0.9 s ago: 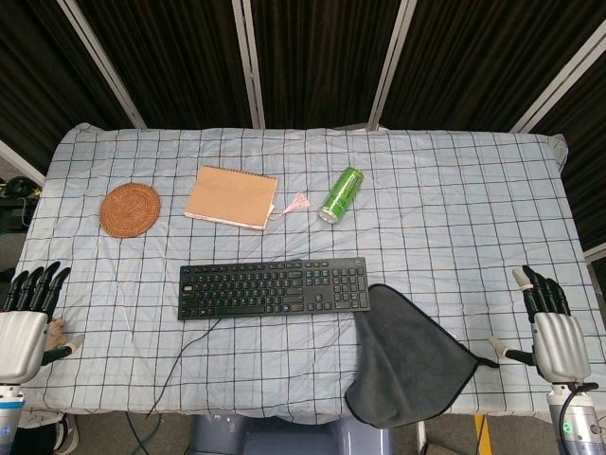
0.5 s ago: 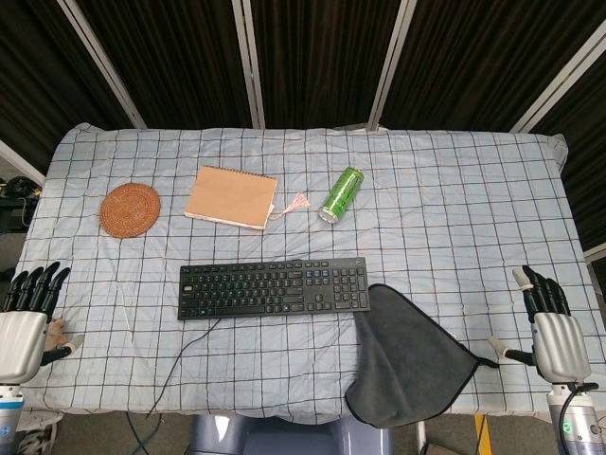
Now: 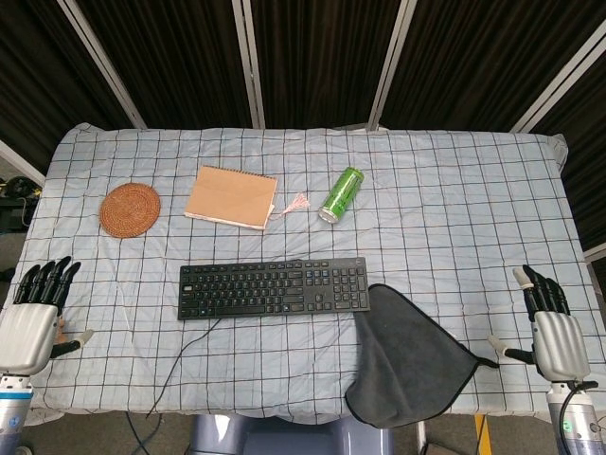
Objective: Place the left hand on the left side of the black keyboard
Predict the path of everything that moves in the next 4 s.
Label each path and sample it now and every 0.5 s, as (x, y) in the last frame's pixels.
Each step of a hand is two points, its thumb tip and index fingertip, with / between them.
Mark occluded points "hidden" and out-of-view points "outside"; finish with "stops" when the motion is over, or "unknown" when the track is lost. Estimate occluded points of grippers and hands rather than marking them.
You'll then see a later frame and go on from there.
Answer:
left hand: (92, 331)/(79, 264) (128, 292)/(137, 247) (171, 280)/(189, 249) (208, 287)/(226, 260) (220, 289)/(233, 264) (222, 291)/(230, 272) (220, 292)/(228, 274) stops

